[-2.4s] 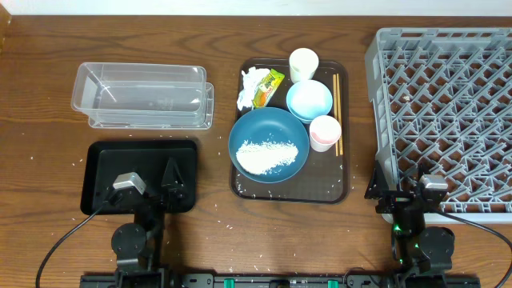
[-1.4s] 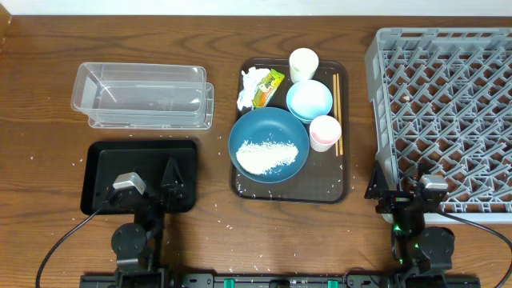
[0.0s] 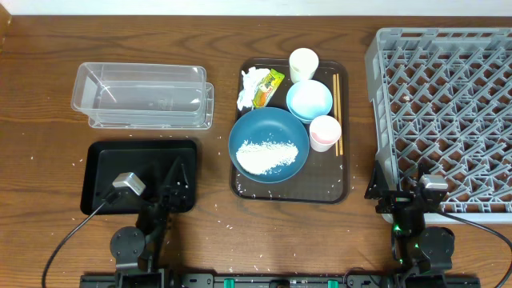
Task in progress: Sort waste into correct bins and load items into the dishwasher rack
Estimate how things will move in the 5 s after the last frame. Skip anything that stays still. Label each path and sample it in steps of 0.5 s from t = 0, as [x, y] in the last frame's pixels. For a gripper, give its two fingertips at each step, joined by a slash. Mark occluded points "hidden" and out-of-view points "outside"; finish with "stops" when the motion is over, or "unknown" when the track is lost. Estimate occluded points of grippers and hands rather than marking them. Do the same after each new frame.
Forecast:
left gripper: [138, 155]/[179, 157] [146, 146]/[183, 146] [214, 134]/[236, 142] [267, 137]/[282, 152] [282, 152]/[301, 169] [291, 162]/[308, 177] [291, 162]/[305, 176] [293, 164]/[301, 175] stops

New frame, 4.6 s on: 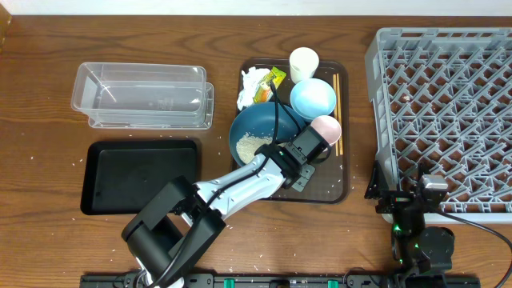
dark blue plate: [269, 140] [266, 142] [260, 140] [235, 116] [177, 128] [161, 145] [165, 144] [158, 145] [148, 146] [137, 148] [130, 147]
white rice: [265, 150] [265, 155] [259, 148] [235, 125] hidden [161, 167] [158, 168] [150, 176] [144, 183] stops
left gripper: [294, 166]/[300, 173] [294, 166]/[300, 172] [290, 162]/[297, 168] [272, 134]/[278, 140] [208, 119]/[215, 123] [181, 120]/[188, 123] [168, 119]/[174, 116] [150, 119]/[156, 114] [132, 120]/[139, 115] [117, 122]/[123, 117] [110, 122]/[116, 118]

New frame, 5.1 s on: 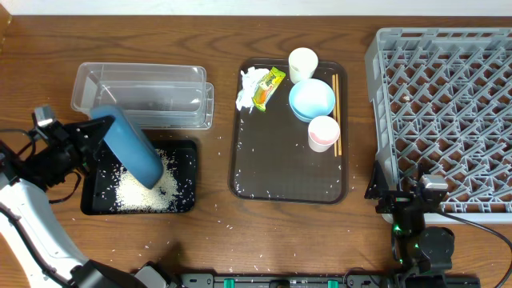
dark blue plate: [129, 146] [149, 138] [248, 132] [276, 137] [276, 142] [268, 149] stops
left gripper: [109, 122]/[114, 118] [131, 119]/[138, 114] [264, 138]/[270, 134] [298, 157]/[305, 162] [298, 160]/[306, 166] [295, 164]/[302, 170] [290, 158]/[306, 170] [250, 105]/[267, 111] [252, 85]/[271, 89] [248, 81]/[268, 88] [250, 79]/[269, 85]

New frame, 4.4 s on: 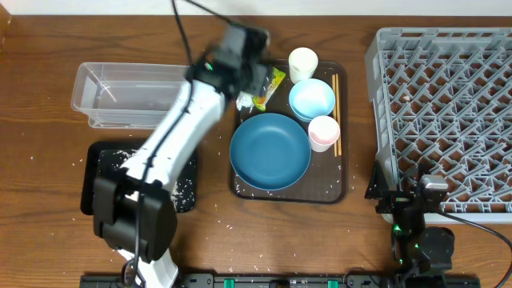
yellow-green snack wrapper: [268, 88] [268, 88] [268, 88] [268, 88] [268, 88] [269, 88] [269, 88] [270, 89] [272, 91] [272, 85] [262, 57]
left gripper: [248, 82]/[267, 88] [250, 80]/[269, 86] [251, 78]/[270, 83] [254, 84]/[273, 91] [254, 85]/[274, 92] [255, 86]/[273, 93] [257, 87]/[272, 93] [259, 87]/[271, 93] [262, 88]/[271, 93] [262, 84]/[270, 88] [253, 58]/[261, 62]

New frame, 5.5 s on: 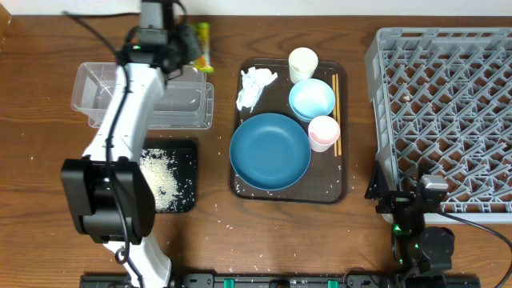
yellow-green snack wrapper: [200, 47] [162, 54] [144, 76] [139, 87] [143, 91] [147, 95] stops
crumpled white napkin: [253, 87] [253, 87] [253, 87] [253, 87] [253, 87] [253, 87] [253, 87] [255, 88] [261, 89] [251, 76] [198, 36]
left gripper: [193, 46]/[199, 51] [153, 52]/[158, 58] [133, 71]/[137, 80] [156, 77]/[162, 85] [206, 74]/[219, 81] [256, 72]/[276, 76] [250, 82]/[269, 89] [254, 87]/[267, 94] [258, 89]/[265, 93] [247, 77]/[254, 81] [191, 39]/[198, 43]

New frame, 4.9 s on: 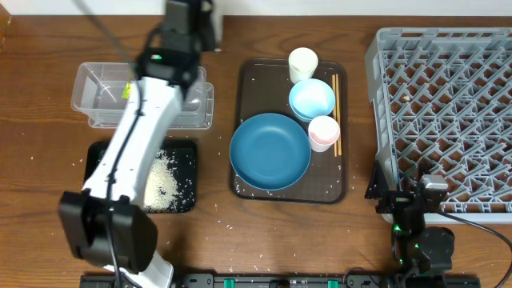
crumpled white napkin: [210, 28] [149, 67] [154, 98] stops
left gripper: [203, 34]/[210, 37] [142, 62]/[148, 66] [128, 68]/[146, 62] [136, 64]/[157, 57] [180, 50]/[202, 51] [181, 56]/[202, 56] [116, 74]/[134, 63] [77, 85]/[94, 68] stops
right gripper: [377, 162]/[422, 162] [377, 162]/[422, 162] [377, 162]/[422, 162] [377, 162]/[422, 162] [377, 162]/[422, 162] [376, 162]/[421, 162] [374, 163]/[418, 162] [377, 163]/[413, 157] [382, 157]/[397, 139] [337, 148]/[328, 112] [256, 154]/[242, 128]

